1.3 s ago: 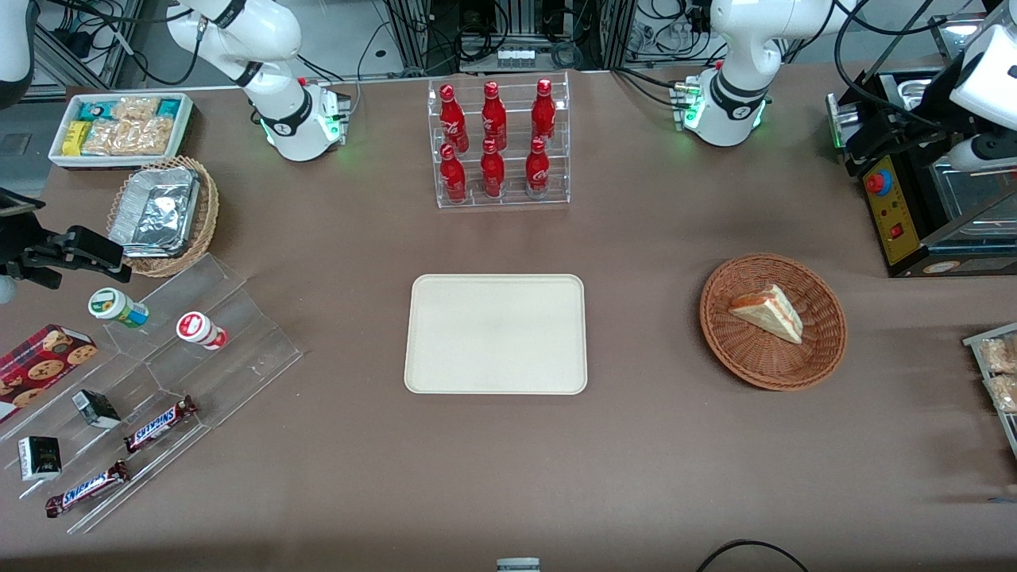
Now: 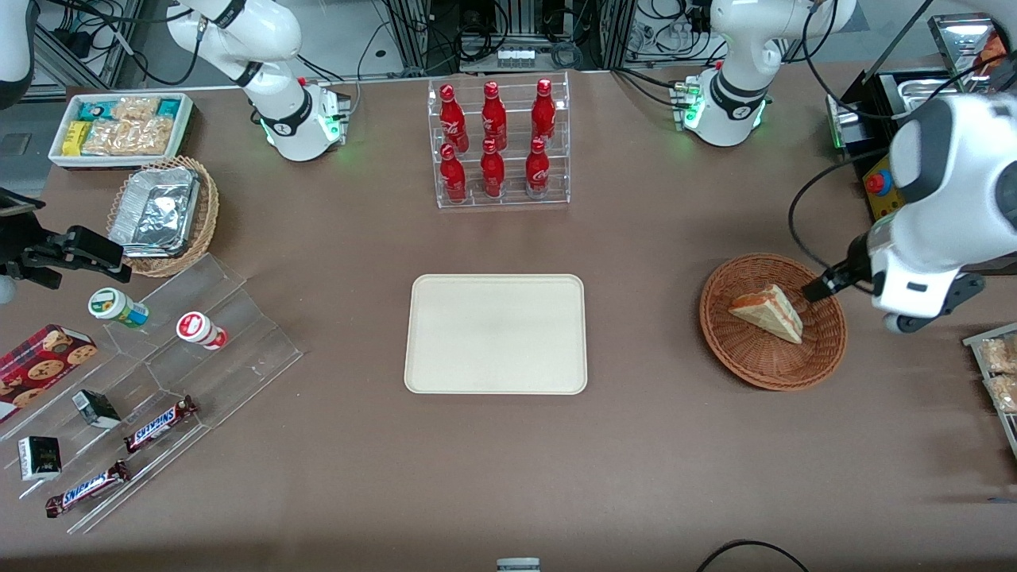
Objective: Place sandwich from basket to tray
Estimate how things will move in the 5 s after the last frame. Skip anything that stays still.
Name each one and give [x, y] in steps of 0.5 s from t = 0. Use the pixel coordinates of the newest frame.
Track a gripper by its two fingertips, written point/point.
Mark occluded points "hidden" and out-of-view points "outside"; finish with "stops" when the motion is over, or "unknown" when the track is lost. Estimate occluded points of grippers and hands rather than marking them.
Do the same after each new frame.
triangular sandwich: [769, 313] [769, 313] [769, 313] [769, 313] [769, 313] [760, 309] [732, 299] [705, 289] [651, 301] [586, 322] [559, 325]
gripper: [809, 291]/[853, 262] [777, 316]/[799, 279] [782, 317]/[794, 279] [783, 323]/[790, 285] [771, 327]/[777, 289] [760, 320]/[763, 301] [769, 290]/[775, 278] [720, 271]/[727, 263] [633, 281]/[642, 276] [576, 302]/[584, 299] [547, 307]/[556, 304]

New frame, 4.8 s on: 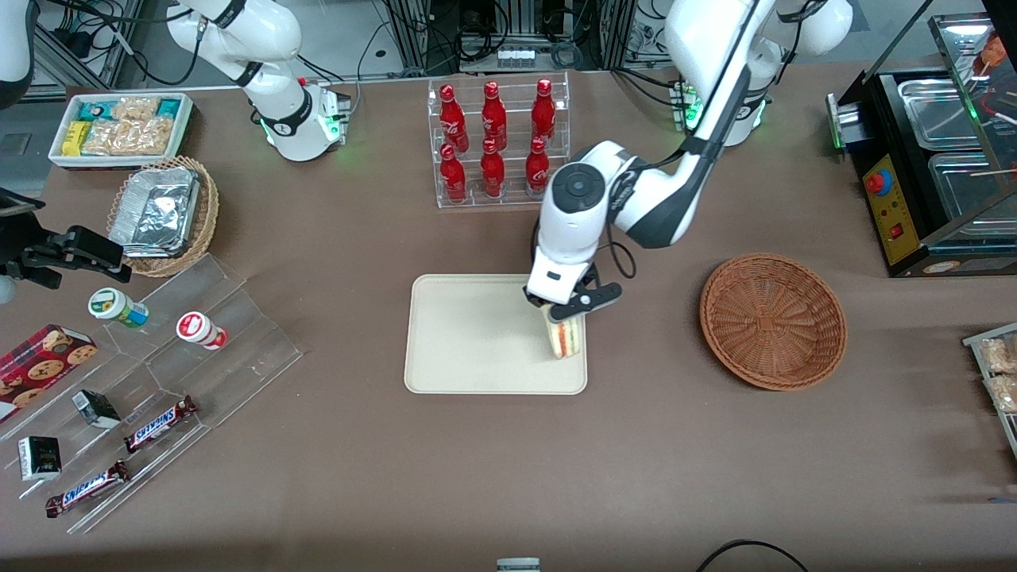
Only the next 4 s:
triangular sandwich: [561, 324] [555, 327] [537, 324] stops
gripper: [552, 305]/[561, 302] [551, 309]/[560, 307] [535, 307]/[544, 307] [532, 309]/[539, 308] [524, 311]/[556, 307] [559, 290]/[611, 277] [683, 244]/[743, 226] [747, 245]/[809, 234] [821, 240]/[882, 229]

